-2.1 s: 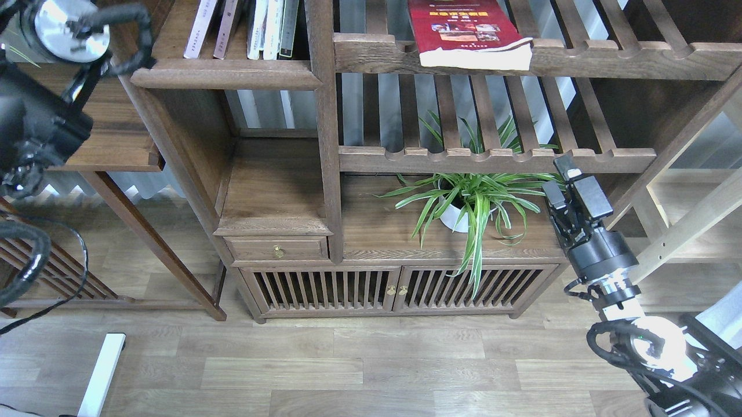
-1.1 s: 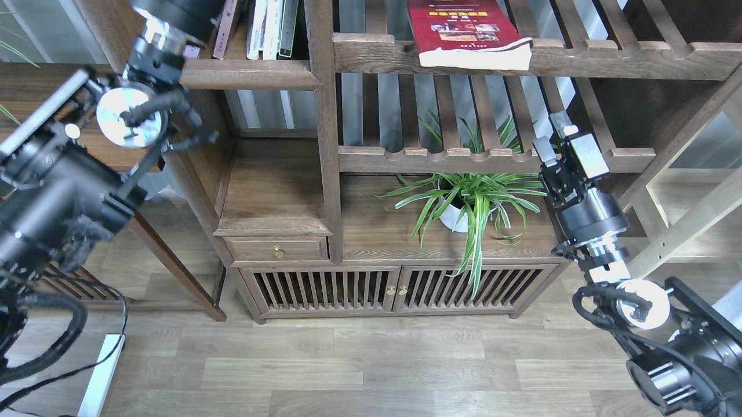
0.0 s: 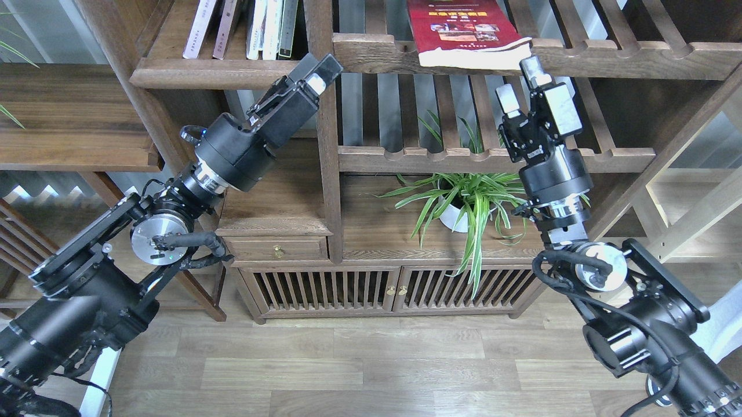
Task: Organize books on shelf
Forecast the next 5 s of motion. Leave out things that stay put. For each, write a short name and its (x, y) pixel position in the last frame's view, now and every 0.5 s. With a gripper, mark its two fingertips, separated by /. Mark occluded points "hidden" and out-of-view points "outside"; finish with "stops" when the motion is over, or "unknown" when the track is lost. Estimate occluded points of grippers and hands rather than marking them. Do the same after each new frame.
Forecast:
red book: (465, 12) (465, 12) (465, 12) (465, 12) (465, 12) (476, 2) (490, 2) (498, 5) (504, 8) (485, 19) (442, 38)
robot's left gripper: (311, 32)/(359, 93) (315, 46)/(358, 106) (334, 80)/(366, 138) (332, 90)/(365, 147) (329, 90)/(362, 146) (329, 89)/(362, 146) (328, 88)/(362, 145) (329, 89)/(362, 146) (313, 79)/(350, 134) (291, 67)/(337, 119) (288, 66)/(335, 116)
robot's right gripper: (533, 67)/(479, 84) (483, 64)/(432, 79) (479, 58)/(429, 74) (476, 35)/(432, 50) (481, 36)/(440, 49) (477, 28)/(455, 35) (481, 25)/(476, 27) (487, 25)/(484, 26) (489, 32)/(486, 32) (470, 39)/(467, 39) (436, 60)/(434, 61)

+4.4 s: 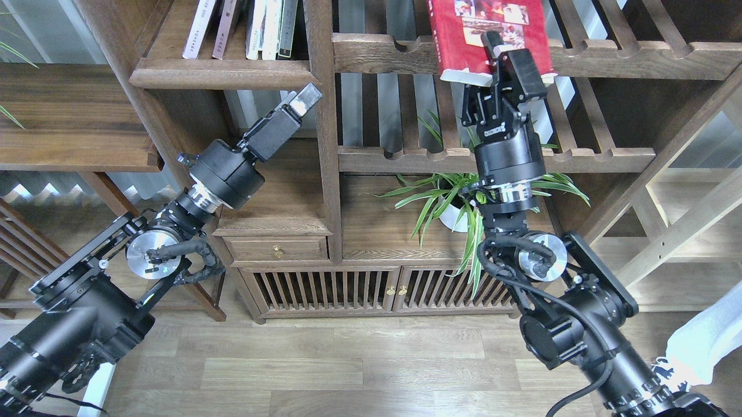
red book: (489, 17) (446, 36) (417, 54) (408, 72) (385, 93) (369, 112) (353, 130) (343, 137) (334, 142) stops
robot's left gripper: (293, 68)/(338, 121) (288, 66)/(335, 116) (289, 62)/(337, 112) (294, 62)/(344, 110) (299, 75)/(347, 121) (303, 84)/(349, 128) (301, 94)/(345, 138) (298, 95)/(341, 136) (298, 102)/(338, 143) (309, 111)/(343, 148) (320, 117)/(338, 137)
robot's right gripper: (474, 37)/(472, 37) (441, 58)/(439, 58) (411, 74)/(409, 75) (403, 98)/(401, 98) (379, 120)/(376, 121) (360, 138)/(358, 139) (355, 152)/(352, 154) (344, 159)/(341, 160) (335, 165)/(333, 167) stops

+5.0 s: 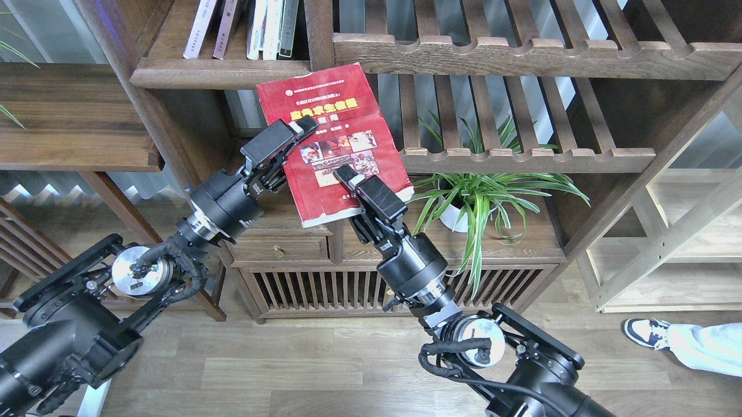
red book: (335, 144) (335, 141) (335, 140) (336, 139) (315, 135) (289, 127) (249, 86) (194, 37) (131, 8) (134, 5) (128, 0)
robot's left gripper: (320, 117)/(338, 137) (329, 127)/(333, 130) (331, 129)/(332, 129) (330, 128)/(331, 129) (314, 122)/(314, 123) (285, 119)/(286, 120) (260, 79)/(261, 80) outside outside outside outside
robot's right gripper: (332, 169)/(330, 171) (332, 169)/(330, 170) (338, 165)/(325, 174) (358, 157)/(320, 181) (377, 149)/(328, 177) (406, 132)/(356, 155) (412, 120)/(360, 142) (410, 114)/(359, 137) (401, 113)/(350, 138) (387, 111)/(337, 138) (392, 105)/(341, 132)

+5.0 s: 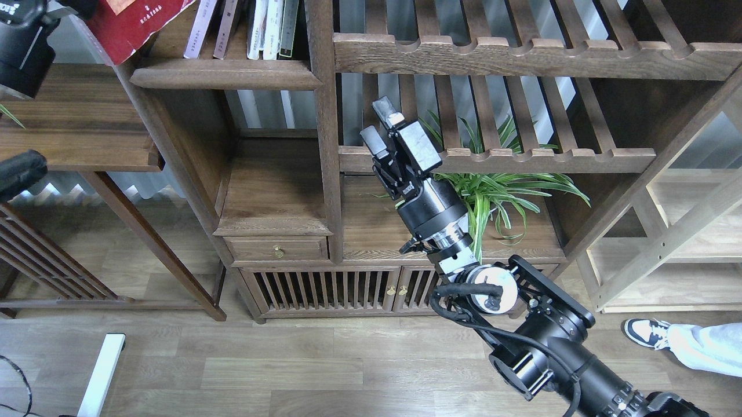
red book: (128, 0) (128, 0) (134, 0) (142, 0) hidden (162, 0) (166, 0) (171, 0) stops
robot's right gripper: (392, 105)/(341, 132) (408, 95)/(355, 119) (416, 90)/(364, 113) (418, 92)/(365, 114) (426, 87)/(373, 108) (430, 89)/(377, 108) (434, 91)/(381, 110) (445, 90)/(391, 107) (446, 90)/(392, 107) stops

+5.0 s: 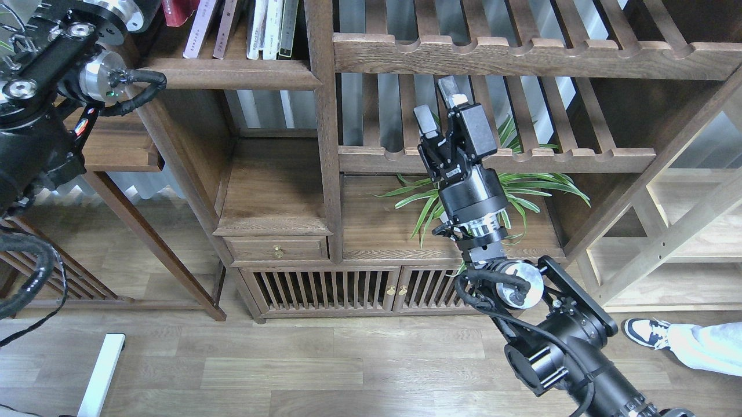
robot's right gripper: (450, 88)/(397, 104) (451, 88)/(397, 104) (451, 88)/(397, 104) (456, 85)/(402, 100) (457, 82)/(402, 97) (458, 82)/(404, 97) (455, 83)/(401, 99) (451, 88)/(398, 104) (451, 90)/(397, 106) (446, 84)/(392, 102) (441, 76)/(387, 94)

